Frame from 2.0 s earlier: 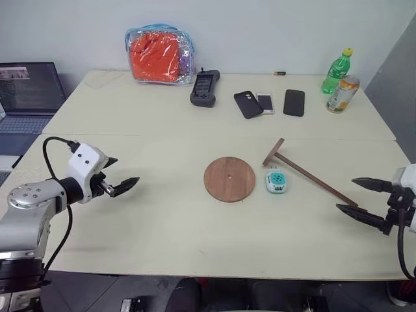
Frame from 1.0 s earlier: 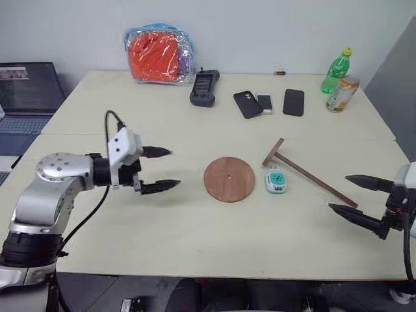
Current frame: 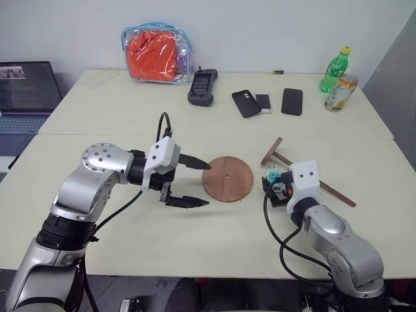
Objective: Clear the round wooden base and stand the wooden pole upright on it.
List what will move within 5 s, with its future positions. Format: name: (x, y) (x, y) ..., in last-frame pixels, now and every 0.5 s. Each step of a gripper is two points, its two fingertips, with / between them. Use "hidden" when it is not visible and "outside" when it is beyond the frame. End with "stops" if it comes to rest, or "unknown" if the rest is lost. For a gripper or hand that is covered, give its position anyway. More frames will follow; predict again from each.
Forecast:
teal and white plug adapter: (276, 181) (275, 180) (284, 178) (329, 173) (391, 175) (387, 183) (387, 182) (387, 182) hidden hidden hidden
wooden pole with disc top: (303, 171) (303, 171) (303, 171) (303, 171) (303, 171) (303, 171) (303, 171) (303, 171) (303, 171) (303, 170) (297, 160)
left gripper: (212, 168)/(210, 203) (211, 167)/(209, 202) (216, 167)/(213, 202) (235, 157)/(234, 194) (263, 156)/(262, 196) (262, 154)/(263, 192) (229, 154)/(232, 188) (202, 158)/(205, 191) (220, 164)/(220, 201) (219, 167)/(220, 203) (212, 166)/(214, 200)
right gripper: (262, 177)/(288, 168) (262, 181)/(287, 174) (272, 179)/(294, 173) (313, 177)/(339, 169) (375, 177)/(399, 170) (378, 173)/(400, 172) (352, 162)/(378, 151) (301, 160)/(323, 137) (277, 173)/(289, 150) (280, 170)/(288, 156) (277, 153)/(282, 146)

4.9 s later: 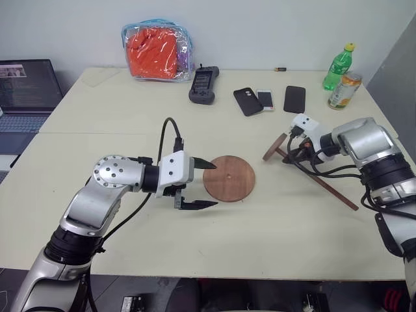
wooden pole with disc top: (303, 168) (273, 125) (233, 83) (230, 99) (228, 110) (227, 113) (229, 113) (230, 115) (231, 120) stops
left gripper: (217, 168)/(218, 203) (190, 159)/(198, 190) (168, 165)/(177, 194) (179, 167)/(185, 197) (183, 168)/(189, 198) (184, 168)/(189, 198) (184, 168)/(190, 197) (184, 168)/(190, 197) (184, 168)/(190, 198) (184, 167)/(190, 196) (180, 163)/(188, 191)
right gripper: (282, 161)/(287, 154) (259, 120)/(263, 113) (221, 82)/(229, 77) (220, 100)/(226, 96) (218, 112)/(224, 108) (217, 114)/(224, 111) (219, 114)/(225, 111) (221, 115)/(227, 111) (221, 122)/(228, 117) (224, 138)/(233, 129) (229, 174)/(244, 154)

